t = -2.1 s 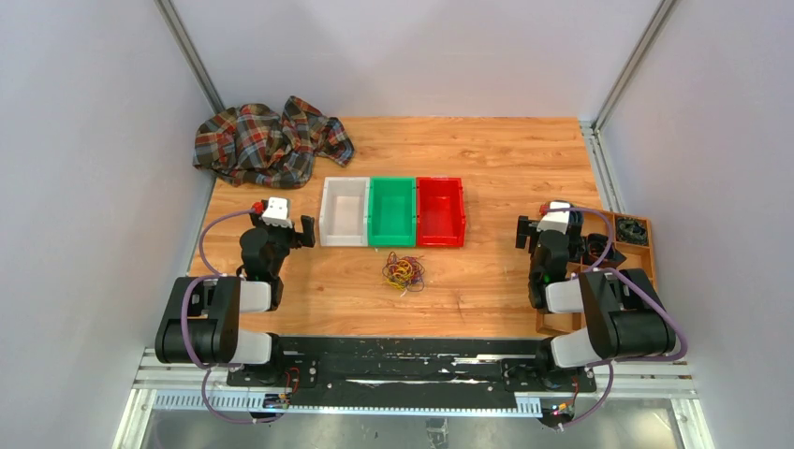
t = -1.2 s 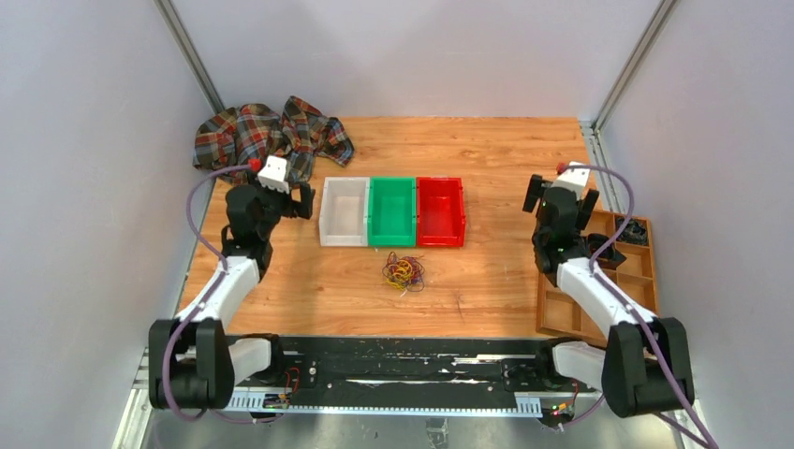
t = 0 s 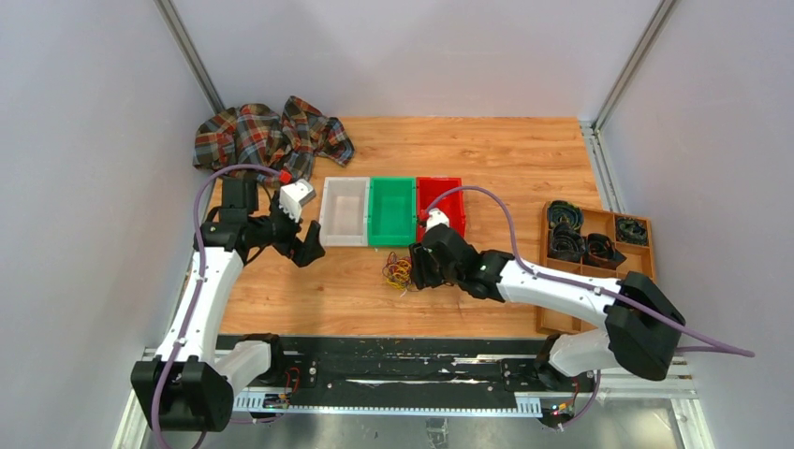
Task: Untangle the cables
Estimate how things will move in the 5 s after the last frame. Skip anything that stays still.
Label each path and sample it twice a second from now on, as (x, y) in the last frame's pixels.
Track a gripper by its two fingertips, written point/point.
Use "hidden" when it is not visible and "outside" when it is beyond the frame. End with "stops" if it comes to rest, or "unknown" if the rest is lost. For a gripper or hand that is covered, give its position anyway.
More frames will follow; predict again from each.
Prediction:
tangled multicoloured cable bundle: (402, 272) (402, 272) (384, 279) (369, 286) (366, 288) (360, 277) (357, 270) (356, 272) (360, 267) (378, 263) (394, 271)
yellow cable: (399, 274) (399, 274) (383, 279) (369, 284) (364, 287) (361, 274) (360, 266) (360, 266) (361, 262) (371, 253) (378, 234)
yellow cable: (399, 275) (399, 275) (382, 282) (368, 288) (364, 291) (362, 279) (361, 271) (360, 271) (361, 266) (377, 262) (393, 269)
robot's left gripper: (302, 231)/(325, 252) (308, 234)/(329, 257) (328, 241)/(344, 268) (349, 248)/(359, 274) (358, 259)/(361, 274) (359, 261)/(359, 261) (352, 251)/(352, 251) (357, 253)/(357, 253) (361, 247)/(361, 247) (363, 233)/(363, 233) (361, 217)/(361, 217)
robot's right gripper: (411, 275)/(425, 270) (405, 270)/(407, 269) (386, 267)/(386, 267) (368, 274)/(368, 273) (360, 275)/(360, 275) (363, 270)/(369, 265) (369, 259)/(388, 247) (360, 249)/(381, 237) (349, 243)/(370, 232) (360, 255)/(380, 247) (383, 272)/(404, 266)

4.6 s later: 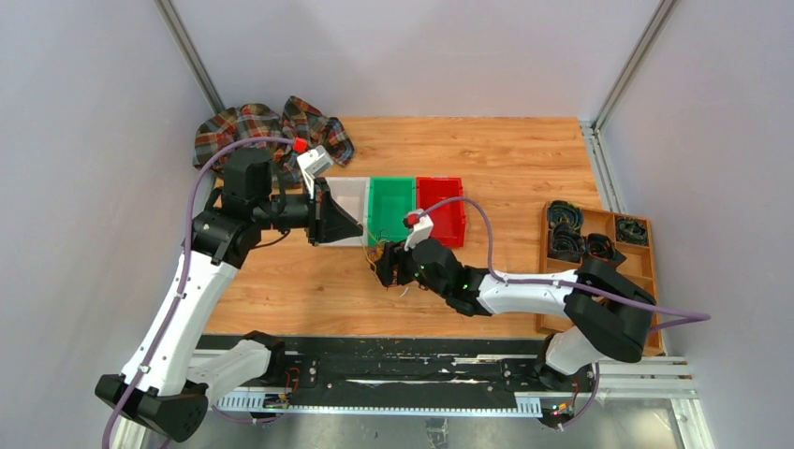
tangled multicoloured cable bundle: (386, 263) (397, 274) (404, 283) (391, 283) (362, 276) (349, 277) (351, 285) (362, 289) (373, 292) stops
yellow cable: (376, 251) (379, 228) (377, 208) (364, 188) (346, 160) (331, 141) (318, 129) (254, 78) (261, 88) (341, 152) (386, 171)
yellow cable: (385, 262) (396, 272) (403, 279) (391, 279) (361, 276) (349, 279) (353, 287) (365, 290) (375, 292) stops
robot's left gripper: (363, 230)/(363, 230) (359, 209)/(359, 209) (340, 166)/(340, 166) (337, 136)/(337, 136) (313, 97)/(313, 97) (316, 97)/(316, 97) (294, 83)/(294, 83) (198, 3)/(198, 3) outside (311, 77)/(311, 77) (368, 96)/(368, 96)
robot's right gripper: (372, 265)/(392, 257) (385, 274)/(405, 269) (398, 290)/(419, 286) (403, 282)/(426, 273) (399, 281)/(421, 268) (344, 273)/(364, 252) (329, 263)/(346, 248) (355, 282)/(368, 272) (363, 289)/(387, 272) (343, 226)/(370, 204) (410, 190)/(411, 190)

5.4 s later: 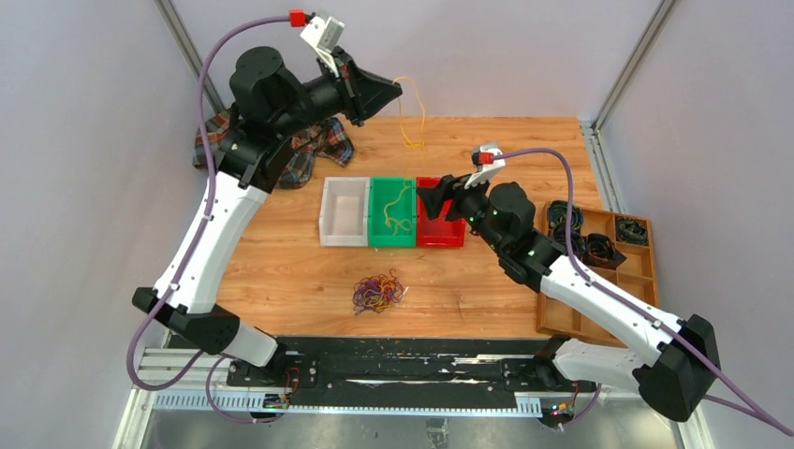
yellow cable: (406, 165) (414, 157) (425, 154) (432, 183) (433, 198) (438, 203) (442, 205) (441, 208) (438, 216) stops
robot's left gripper: (402, 88)/(402, 88) (426, 69)/(426, 69) (424, 83)/(424, 83) (423, 112)/(423, 112) (421, 146)/(421, 146) (439, 156)/(439, 156) (455, 154)/(455, 154) (431, 184)/(431, 184) (440, 192)/(440, 192) (433, 199)/(444, 215) (430, 180)/(445, 209)
robot's right gripper: (418, 189)/(443, 181) (417, 187)/(447, 174) (438, 162)/(439, 161) (461, 170)/(462, 170) (449, 199)/(457, 198) (461, 220)/(481, 223) (477, 231)/(492, 235) (476, 233)/(489, 237) (477, 237)/(490, 241) (479, 231)/(493, 235) (479, 226)/(497, 231)

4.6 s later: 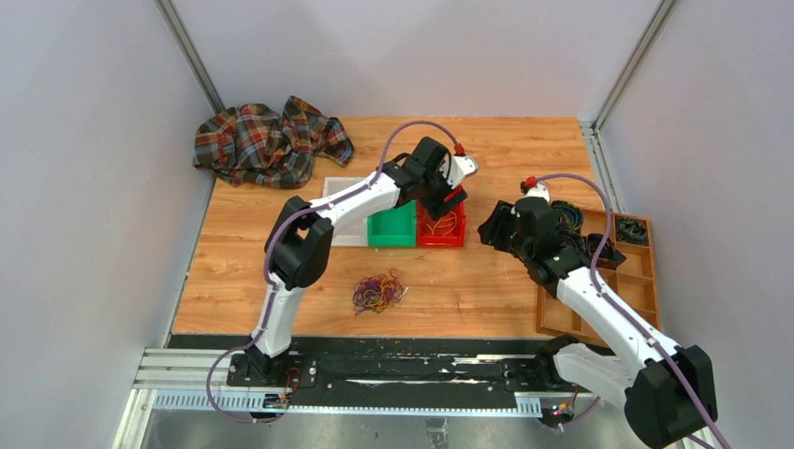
tangled multicoloured cable bundle: (378, 293) (378, 293) (378, 293) (378, 293) (378, 293) (379, 292) (379, 291) (383, 284) (386, 278) (386, 276) (391, 274)
yellow cable: (380, 293) (380, 293) (380, 293) (380, 293) (380, 293) (381, 292) (382, 291) (386, 284) (387, 278) stops
robot's left gripper: (434, 192)/(448, 214) (417, 179)/(432, 209) (374, 238)/(385, 265) (378, 270)/(391, 289) (383, 279)/(389, 288) (386, 281)/(393, 293) (384, 287)/(384, 288) (390, 258)/(390, 258) (390, 252)/(390, 252) (391, 256)/(391, 256) (395, 244)/(395, 244)
robot's right gripper: (480, 228)/(495, 232) (471, 224)/(495, 229) (449, 277)/(475, 272) (449, 286)/(471, 280) (444, 270)/(459, 267) (449, 263)/(462, 261) (446, 255)/(459, 253) (418, 255)/(442, 243) (396, 261)/(418, 245) (392, 251)/(416, 237) (384, 251)/(407, 240)

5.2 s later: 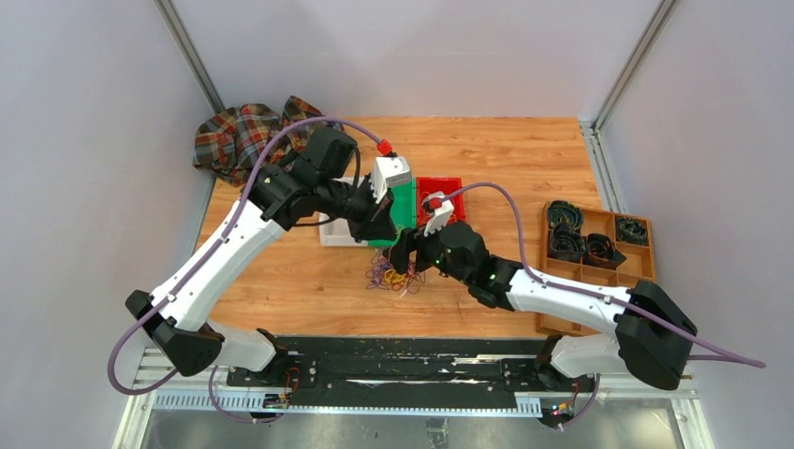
tangled multicoloured cable bundle: (395, 273) (380, 285) (383, 277) (383, 268) (383, 271) (383, 275) stops
yellow cable: (395, 273) (385, 264) (386, 238) (388, 220) (392, 217) (396, 215) (411, 213) (434, 212) (438, 208) stops
robot's left gripper: (397, 237)/(397, 237) (391, 202)/(391, 202) (380, 163)/(380, 163) (357, 109)/(357, 109) (340, 99)/(340, 99) (371, 144)/(371, 144) (415, 157)/(415, 157) (442, 154)/(442, 154) (448, 154)/(448, 154) (452, 143)/(452, 143) (450, 140)/(450, 140)
robot's right gripper: (384, 252)/(406, 242) (391, 265)/(414, 256) (399, 272)/(422, 264) (401, 275)/(426, 266) (409, 271)/(436, 261) (411, 229)/(442, 215) (444, 225)/(476, 217) (463, 220)/(495, 218) (469, 224)/(500, 223) (468, 226)/(498, 226) (468, 230)/(497, 230)

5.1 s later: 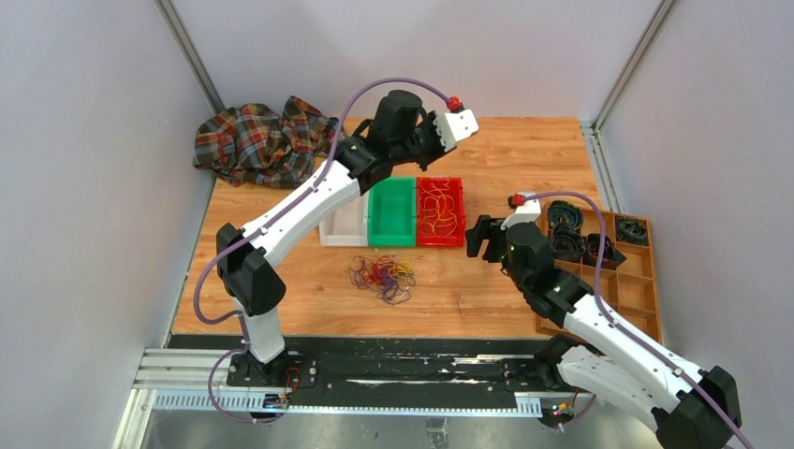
robot's left gripper: (450, 145)/(450, 145) (454, 185)/(454, 185) (458, 207)/(458, 207) (449, 212)/(449, 212) (443, 202)/(455, 230) (435, 178)/(447, 206) (425, 184)/(432, 198) (440, 199)/(441, 202) (435, 213)/(435, 214) (438, 181)/(450, 205) (415, 169)/(430, 200)
robot's right gripper: (468, 231)/(497, 231) (472, 232)/(500, 233) (482, 231)/(510, 234) (483, 235)/(510, 239) (485, 235)/(512, 239) (486, 236)/(513, 240) (485, 238)/(511, 241) (483, 239)/(509, 242) stops

